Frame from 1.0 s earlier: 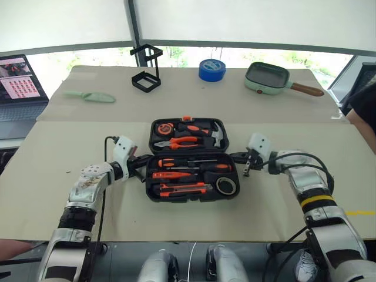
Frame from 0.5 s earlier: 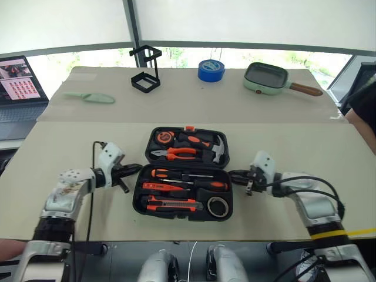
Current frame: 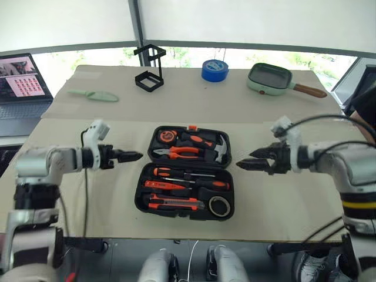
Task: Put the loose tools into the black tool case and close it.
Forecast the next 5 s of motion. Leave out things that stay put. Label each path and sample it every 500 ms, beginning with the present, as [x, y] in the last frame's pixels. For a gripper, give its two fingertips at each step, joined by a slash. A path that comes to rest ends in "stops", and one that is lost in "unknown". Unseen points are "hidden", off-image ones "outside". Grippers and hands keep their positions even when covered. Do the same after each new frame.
black tool case with orange latch: [186, 175] [186, 175] [186, 169] [188, 169] [189, 192] [196, 195] [193, 187] [180, 164] [183, 166] stops
left gripper: [143, 154]/[142, 156] [161, 147]/[160, 150] [159, 144]/[158, 146] [152, 151]/[152, 157] [132, 177]/[136, 188] [126, 146]/[135, 159] [156, 162]/[155, 165] [142, 164]/[142, 167] [188, 156]/[187, 158] [197, 163]/[196, 165] [196, 162]/[196, 164]
right gripper: [248, 155]/[236, 164] [222, 156]/[222, 159] [223, 151]/[223, 154] [228, 153]/[228, 158] [241, 176]/[239, 185] [255, 200]/[252, 205] [217, 212]/[216, 214] [216, 163]/[216, 166] [236, 174]/[235, 176] [213, 177]/[212, 180] [208, 183]/[207, 185]

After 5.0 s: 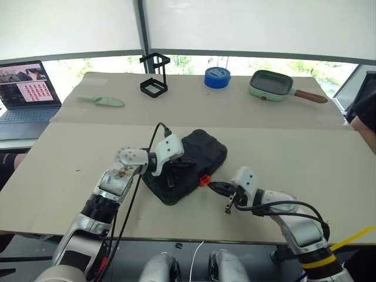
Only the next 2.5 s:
left gripper: [196, 162]/[196, 164] [196, 162]/[196, 164] [196, 162]/[196, 164] [196, 162]/[196, 164] [196, 163]/[196, 166] [138, 147]/[149, 164]
right gripper: [208, 183]/[207, 185] [206, 183]/[206, 185] [204, 182]/[204, 185] [203, 182]/[202, 184] [193, 165]/[192, 168] [248, 164]/[240, 179]

